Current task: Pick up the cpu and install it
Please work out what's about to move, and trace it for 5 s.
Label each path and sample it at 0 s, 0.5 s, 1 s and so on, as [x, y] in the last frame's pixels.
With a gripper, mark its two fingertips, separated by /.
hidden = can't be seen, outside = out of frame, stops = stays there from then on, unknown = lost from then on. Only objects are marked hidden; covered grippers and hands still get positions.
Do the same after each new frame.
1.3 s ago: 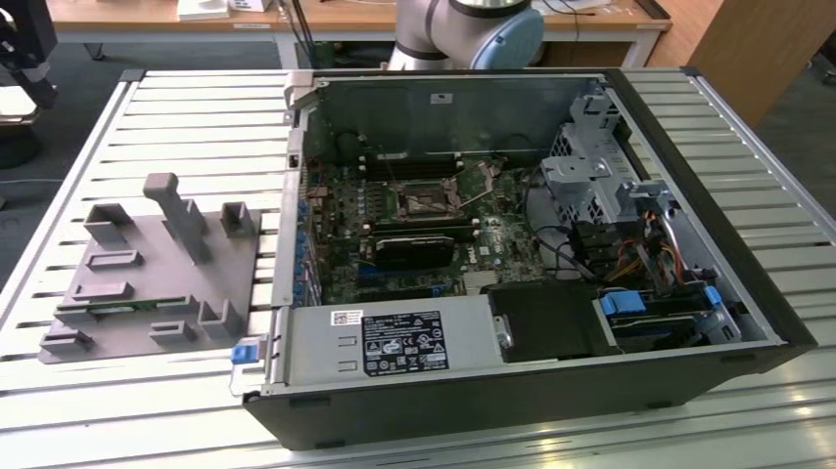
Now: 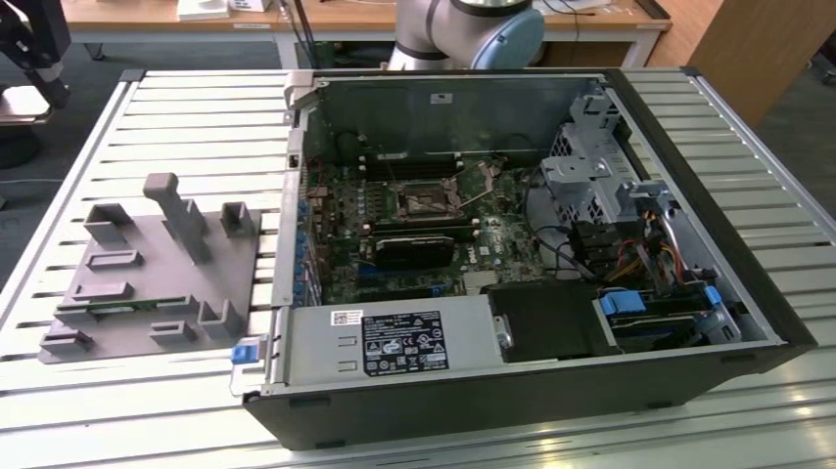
square silver CPU: [21, 104] [28, 104] [35, 103] [42, 103] [48, 103] [57, 103] [65, 103] [73, 103] [83, 103] [93, 103] [103, 103]
gripper: [67, 148]/[11, 151] [73, 147]/[17, 151] [79, 147]/[23, 151] [87, 146]/[31, 150] [95, 146]/[39, 149] [102, 145]/[47, 149] [109, 145]/[53, 149] [116, 144]/[61, 148] [126, 144]/[72, 147] [135, 143]/[81, 147] [143, 142]/[88, 146]

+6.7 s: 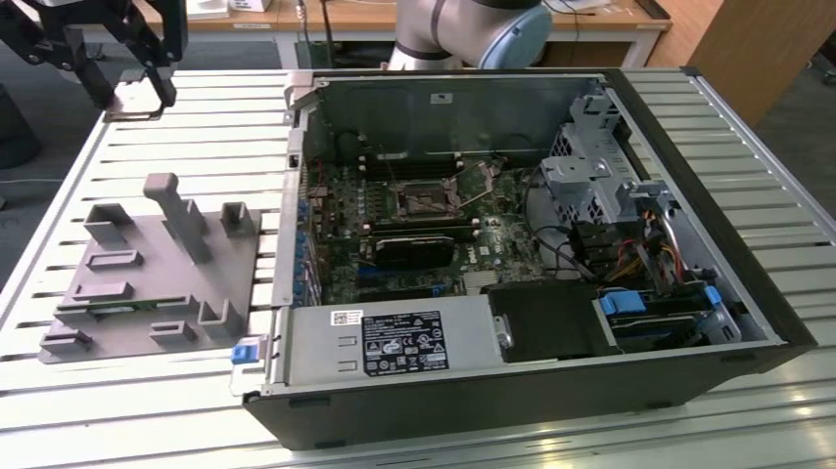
square silver CPU: [133, 102] [146, 102] [158, 102] [171, 101] [184, 100] [196, 100] [207, 100] [218, 100] [229, 100] [240, 99] [251, 99]
gripper: [172, 140]/[118, 144] [184, 140]/[131, 143] [196, 139]/[143, 142] [208, 138]/[155, 142] [219, 137]/[167, 141] [231, 136]/[179, 140] [241, 136]/[190, 139] [251, 135]/[200, 139] [262, 134]/[211, 138] [272, 134]/[221, 137] [282, 133]/[232, 136]

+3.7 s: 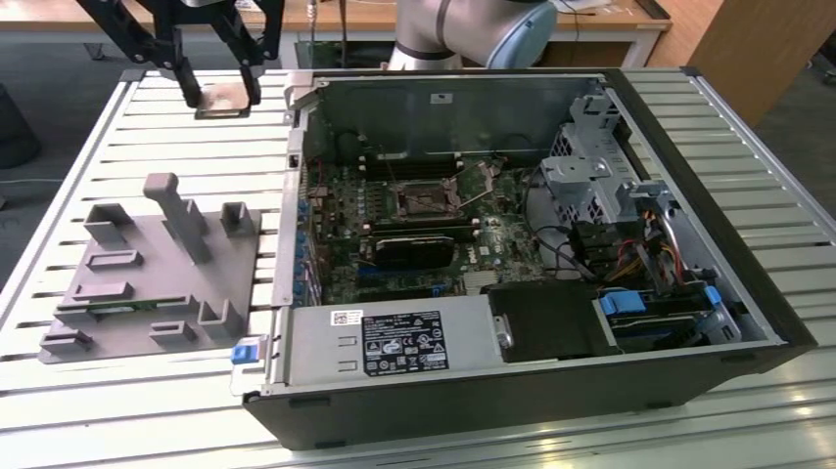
square silver CPU: [222, 100] [233, 99] [245, 99] [256, 99] [267, 99] [278, 98] [289, 98] [298, 98] [309, 97] [320, 96] [331, 95]
gripper: [255, 135]/[204, 138] [266, 134]/[215, 138] [276, 133]/[226, 137] [287, 133]/[236, 136] [297, 132]/[247, 136] [307, 131]/[257, 135] [317, 131]/[268, 134] [327, 130]/[278, 133] [337, 129]/[288, 133] [346, 128]/[298, 132] [356, 128]/[307, 131]

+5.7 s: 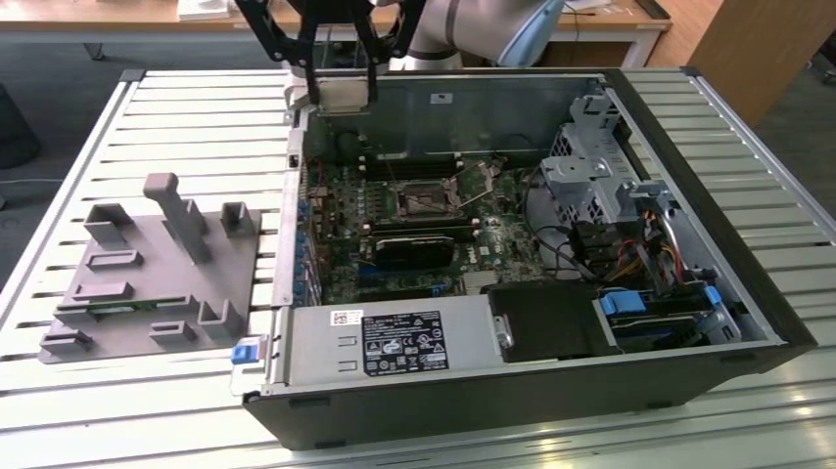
square silver CPU: [344, 95] [353, 95] [363, 95] [374, 94] [385, 93] [395, 91] [404, 88] [411, 86] [416, 84] [420, 82] [424, 79]
gripper: [369, 127]/[321, 130] [378, 126]/[330, 130] [388, 126]/[340, 129] [397, 125]/[350, 128] [409, 124]/[362, 127] [417, 121]/[370, 124] [425, 116]/[379, 120] [432, 113]/[387, 116] [437, 110]/[392, 113] [441, 107]/[396, 111] [443, 105]/[399, 108]

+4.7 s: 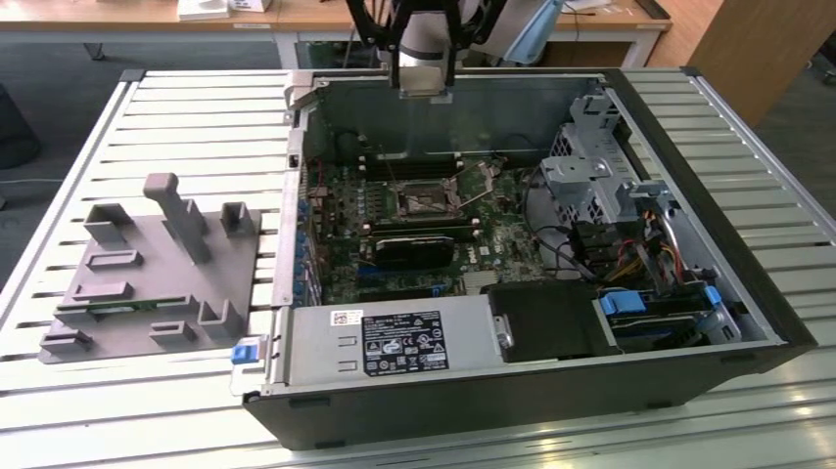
square silver CPU: [422, 81] [426, 77] [430, 73] [435, 70] [439, 69] [443, 67] stops
gripper: [442, 106]/[397, 110] [444, 104]/[400, 108] [447, 99]/[403, 102] [454, 94]/[411, 97] [461, 90]/[419, 93] stops

